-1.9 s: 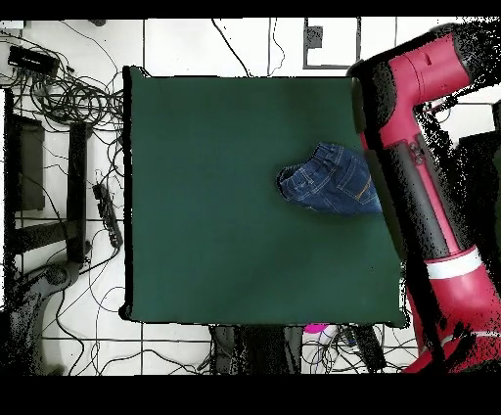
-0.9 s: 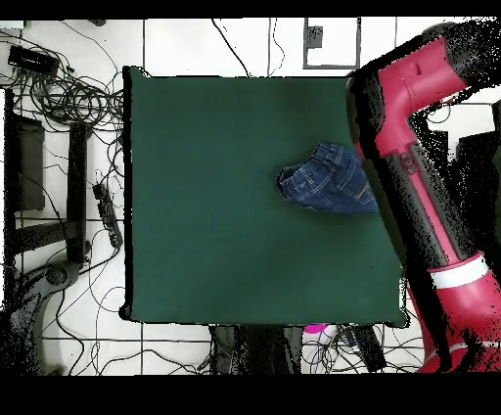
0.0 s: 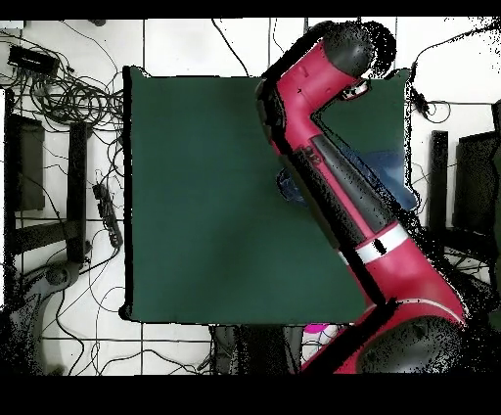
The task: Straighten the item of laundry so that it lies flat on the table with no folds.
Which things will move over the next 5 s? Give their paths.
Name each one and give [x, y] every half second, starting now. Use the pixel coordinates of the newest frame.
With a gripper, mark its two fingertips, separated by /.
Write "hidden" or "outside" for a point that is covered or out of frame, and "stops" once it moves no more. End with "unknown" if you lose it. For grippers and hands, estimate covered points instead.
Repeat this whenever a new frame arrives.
gripper: [351, 82]/[351, 82] [329, 85]/[329, 85] [335, 109]/[335, 109] [358, 137]/[358, 137] [337, 118]/[337, 118] [301, 103]/[301, 103] [308, 111]/[308, 111] [329, 120]/[329, 120] [329, 123]/[329, 123] [318, 126]/[318, 126] [318, 126]/[318, 126]

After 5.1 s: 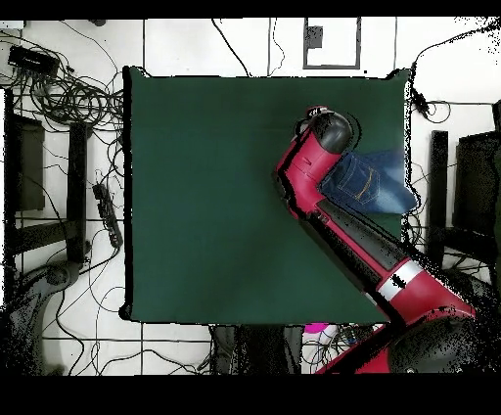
gripper: [318, 125]/[318, 126] [317, 115]/[319, 130] [322, 119]/[323, 134] [329, 124]/[330, 139] [378, 152]/[376, 168] [441, 181]/[437, 197] [431, 169]/[429, 185] [416, 160]/[414, 176] [379, 142]/[379, 158] [347, 132]/[350, 148] [332, 139]/[336, 153]

